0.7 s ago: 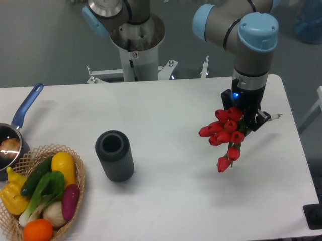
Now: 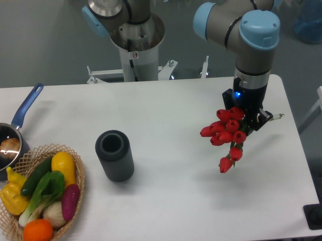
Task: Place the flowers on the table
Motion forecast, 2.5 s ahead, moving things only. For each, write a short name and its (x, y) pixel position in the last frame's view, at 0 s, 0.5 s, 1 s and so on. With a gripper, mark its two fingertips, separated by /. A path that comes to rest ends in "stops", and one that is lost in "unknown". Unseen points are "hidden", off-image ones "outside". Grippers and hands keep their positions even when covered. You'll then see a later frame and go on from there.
red tulip bouquet: (232, 134) (230, 136) (223, 144) (214, 152) (206, 160) (205, 163)
gripper: (249, 133)/(236, 124) (247, 134)/(233, 126) (240, 140)/(227, 132) (227, 149)/(216, 139) (220, 156)/(208, 146) (220, 158)/(207, 146)

